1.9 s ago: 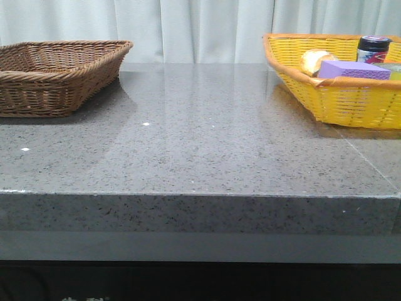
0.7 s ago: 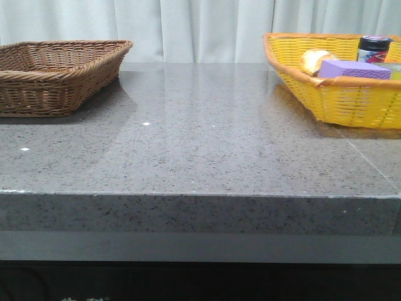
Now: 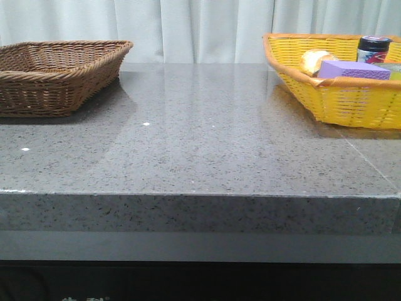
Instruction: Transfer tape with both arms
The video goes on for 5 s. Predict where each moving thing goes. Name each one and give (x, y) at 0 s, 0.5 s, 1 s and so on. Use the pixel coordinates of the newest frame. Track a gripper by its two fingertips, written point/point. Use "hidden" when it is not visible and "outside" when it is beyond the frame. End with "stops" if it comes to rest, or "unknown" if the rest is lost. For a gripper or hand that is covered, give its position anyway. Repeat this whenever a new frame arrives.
yellow tape roll: (395, 76) (395, 76) (395, 76) (395, 76) (395, 76) (395, 76) (395, 76) (390, 61) (356, 17) (238, 10) (188, 62)
robot's right gripper: outside outside outside outside outside outside outside outside (400, 9)/outside outside (203, 60)/(217, 60)

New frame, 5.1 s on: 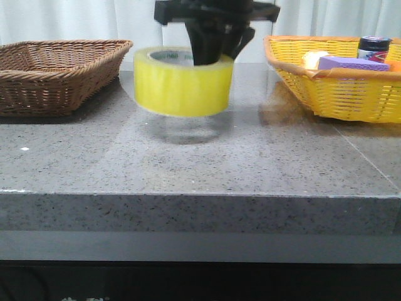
yellow tape roll: (184, 82) (180, 113) (180, 113) (180, 113) (180, 113) (180, 113) (180, 113) (180, 113) (180, 113) (188, 83) (149, 17)
robot's left gripper: outside outside outside outside outside outside outside (189, 66)/(213, 75) (199, 113)/(217, 122) (204, 105)/(213, 108) (172, 2)/(181, 3)
robot's right gripper: (206, 76)/(220, 75) (199, 105)/(221, 101) (203, 13)/(233, 13) outside outside outside stops

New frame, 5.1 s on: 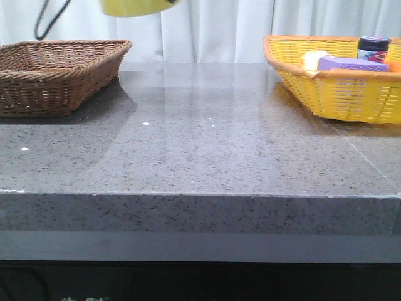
yellow tape roll: (138, 2) (55, 24) (32, 56) (38, 68) stops
robot's left gripper: outside (58, 11)/(67, 13) (49, 65)/(58, 67) (42, 62)/(69, 66) outside outside outside outside stops

